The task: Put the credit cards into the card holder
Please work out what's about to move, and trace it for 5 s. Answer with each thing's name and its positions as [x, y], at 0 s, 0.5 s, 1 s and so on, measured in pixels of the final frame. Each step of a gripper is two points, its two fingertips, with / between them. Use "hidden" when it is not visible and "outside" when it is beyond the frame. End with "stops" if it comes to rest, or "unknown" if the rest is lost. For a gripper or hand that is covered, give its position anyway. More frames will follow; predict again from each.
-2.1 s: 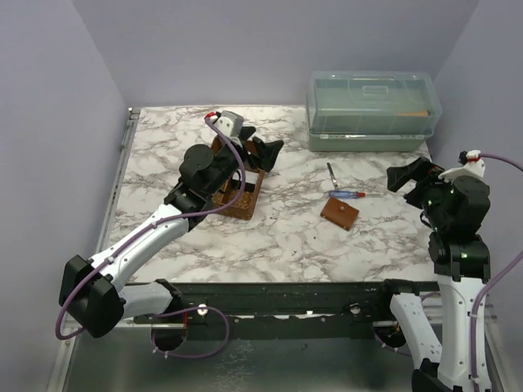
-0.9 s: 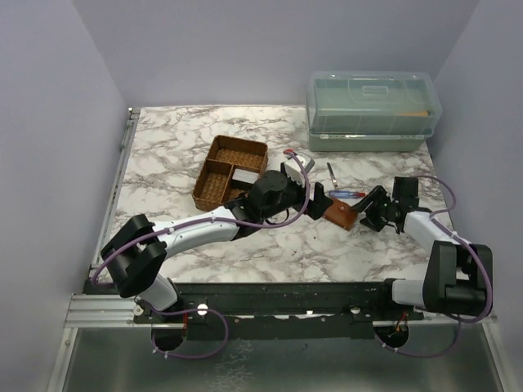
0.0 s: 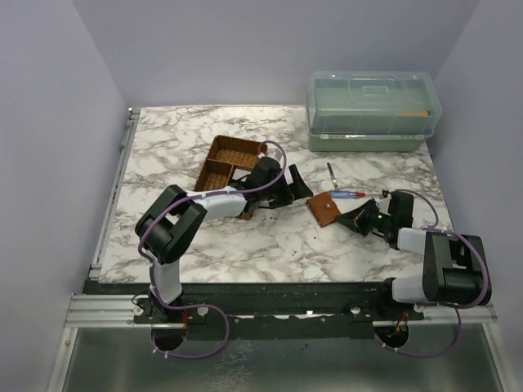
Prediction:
brown leather card holder: [324, 209] [324, 209] [324, 209] [323, 209] [324, 207] [323, 206] [322, 201] [323, 188] [320, 191] stops
robot's left gripper: [292, 201]/[312, 194] [299, 218]/[317, 206] [305, 215]/[318, 206] [310, 212]/[321, 204] [314, 209]/[320, 205] [319, 209]/[326, 204] [315, 205]/[317, 204] [322, 191]/[324, 192] [318, 195]/[321, 196] stops
robot's right gripper: [336, 217]/[336, 217] [339, 212]/[339, 213] [338, 205]/[342, 208] [337, 214]/[338, 215] [336, 215]/[336, 215] [334, 216]/[334, 216] [333, 215]/[337, 218] [328, 190]/[341, 197] [324, 191]/[336, 197] [335, 198]/[345, 203] [332, 196]/[344, 202]

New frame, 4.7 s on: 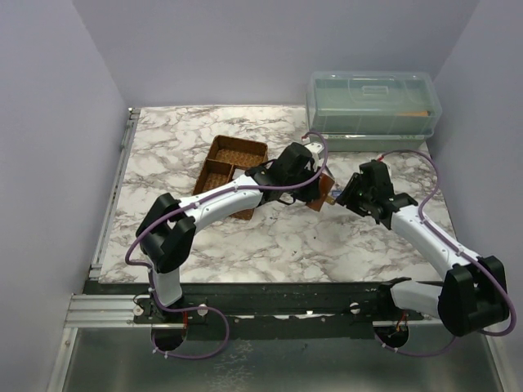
brown leather card holder: [320, 192] [322, 194] [323, 194] [322, 207] [321, 209] [324, 210] [326, 212] stops
robot's left gripper: [317, 196]/[320, 196] [319, 197]/[321, 198] [320, 197]/[322, 198] [307, 198]/[320, 200] [307, 203]/[326, 206] [314, 209]/[324, 212] [315, 210]/[316, 210] [315, 211]/[318, 211] [311, 209]/[321, 211] [307, 205]/[320, 208] [306, 204]/[319, 207]
robot's right gripper: [338, 200]/[347, 205] [331, 196]/[341, 201] [335, 203]/[335, 203] [335, 213]/[335, 213] [333, 213]/[333, 213] [334, 213]/[334, 213] [342, 221]/[343, 221] [342, 207]/[356, 214] [329, 203]/[337, 207] [325, 201]/[333, 205] [328, 209]/[334, 213]

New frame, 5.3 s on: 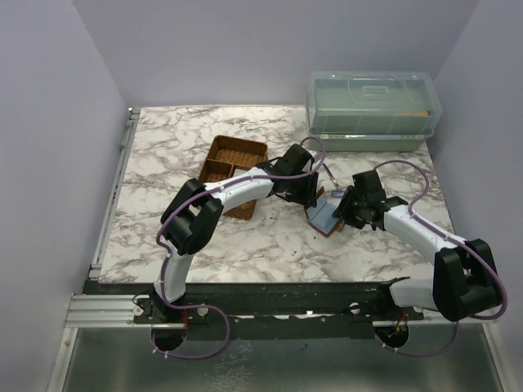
robot's left gripper: [308, 204]/[315, 205] [310, 204]/[312, 204] [302, 200]/[305, 201] [303, 205]/[304, 205] [297, 205]/[303, 203] [295, 203]/[305, 203] [307, 193]/[319, 193] [308, 196]/[316, 197] [319, 199]/[319, 199] [308, 210]/[308, 210] [304, 209]/[304, 209]
robot's right gripper: [334, 214]/[345, 220] [327, 195]/[335, 200] [334, 217]/[340, 221] [324, 203]/[335, 208] [329, 214]/[335, 217] [331, 213]/[338, 216] [325, 210]/[336, 214] [310, 201]/[313, 202] [311, 204]/[316, 207] [321, 209]/[328, 212] [332, 218]/[336, 220]

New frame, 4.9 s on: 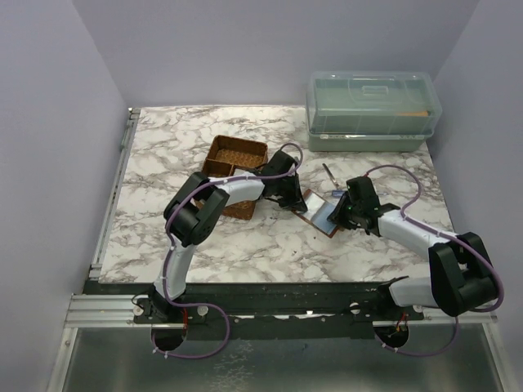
brown leather card holder: [319, 213] [320, 213] [322, 213] [324, 212] [304, 216] [309, 213] [305, 215] stops
robot's left gripper: [305, 208]/[305, 208] [304, 211]/[304, 211] [311, 196]/[317, 195] [300, 185]/[312, 182] [296, 191]/[308, 188] [313, 193]/[320, 191] [301, 211]/[302, 211] [292, 217]/[292, 217] [292, 217]/[292, 217] [292, 216]/[295, 215] [294, 199]/[307, 196]
robot's right gripper: [330, 218]/[334, 220] [332, 213]/[339, 215] [328, 211]/[340, 214] [319, 206]/[329, 209] [292, 209]/[299, 211] [305, 211]/[313, 213] [310, 209]/[312, 210] [316, 213]/[320, 215] [312, 208]/[313, 209] [321, 209]/[324, 211] [326, 203]/[333, 206]

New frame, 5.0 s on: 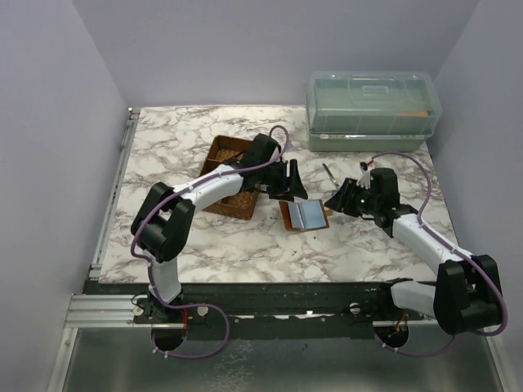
brown wicker basket: [231, 177] [231, 177] [231, 177] [231, 177] [231, 177] [231, 177] [232, 174] [234, 171] [235, 169] [236, 166] [238, 163]
black credit card: hidden [244, 186] [244, 186] [244, 186] [244, 186] [244, 186] [244, 183] [244, 180] [245, 178] [246, 175] [248, 173]
stack of cards with white edges: hidden [245, 176] [245, 176] [245, 176] [245, 176] [245, 176] [246, 174] [247, 171] [248, 169] [249, 166] [250, 163]
robot's left gripper: [294, 198]/[306, 196] [241, 174]/[256, 160] [240, 182]/[251, 164] [239, 187]/[249, 168] [239, 187]/[247, 172] [244, 183]/[247, 175] [244, 177]/[245, 175] [242, 176]/[243, 174] [242, 173]/[243, 172] [242, 171]/[242, 169] [245, 165]/[245, 165]

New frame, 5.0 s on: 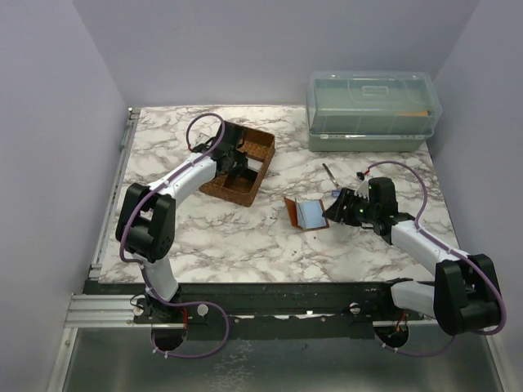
black credit card: [248, 173] [249, 169] [258, 163] [277, 184] [296, 206] [296, 215] [296, 216] [298, 214] stops
robot's left gripper: [245, 165]/[245, 165] [243, 164]/[243, 164] [258, 162]/[258, 162] [308, 199]/[308, 199] [300, 207]/[300, 207] [294, 213]/[294, 213] [294, 214]/[294, 214] [296, 212]/[296, 212] [299, 210]/[299, 210] stops
robot's right gripper: [324, 214]/[334, 216] [323, 216]/[333, 219] [319, 215]/[329, 217] [317, 209]/[321, 210] [317, 214]/[318, 215] [318, 216]/[320, 217] stops

